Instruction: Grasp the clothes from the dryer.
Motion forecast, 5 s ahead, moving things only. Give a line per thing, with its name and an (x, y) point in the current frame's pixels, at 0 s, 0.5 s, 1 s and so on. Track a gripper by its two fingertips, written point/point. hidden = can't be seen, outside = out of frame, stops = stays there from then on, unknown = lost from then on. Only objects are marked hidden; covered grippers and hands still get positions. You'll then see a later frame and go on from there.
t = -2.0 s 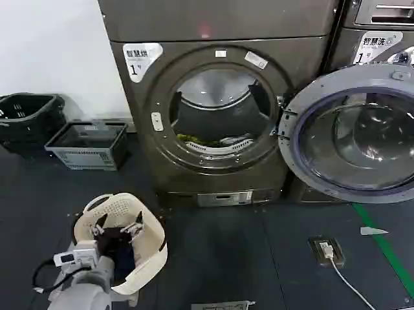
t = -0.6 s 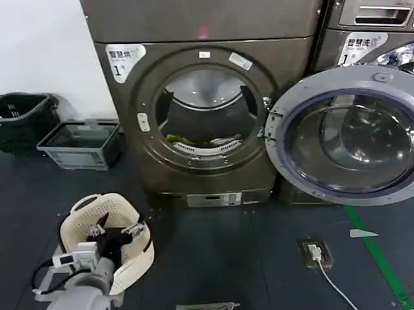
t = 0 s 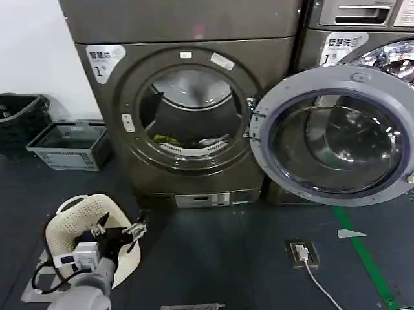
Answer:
yellow-green and black garment: (171, 142) (164, 142) (156, 143) (148, 143) (141, 145) (139, 151) (137, 157) (134, 165) (129, 172) (126, 181) (123, 191)

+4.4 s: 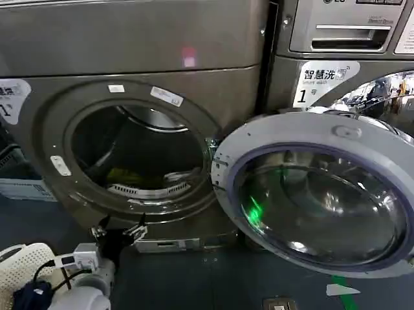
yellow-green and black garment: (126, 179) (123, 189) (120, 200) (117, 209) (114, 217) stops
robot gripper: (109, 214)/(144, 213) (109, 215)/(143, 214) (108, 216)/(143, 214) (108, 216)/(142, 215) (107, 214)/(141, 214) (105, 212)/(132, 216) (102, 210)/(118, 220) (102, 207)/(108, 223) (110, 206)/(112, 224) (115, 209)/(115, 226) (115, 212)/(115, 227)

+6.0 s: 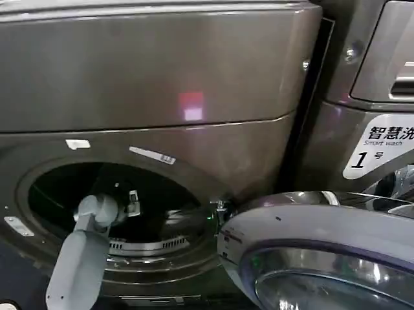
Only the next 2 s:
yellow-green and black garment: (115, 222) (140, 200) (135, 184) stops
robot gripper: (115, 220)/(116, 224) (134, 185)/(136, 188) (124, 166)/(128, 168) stops

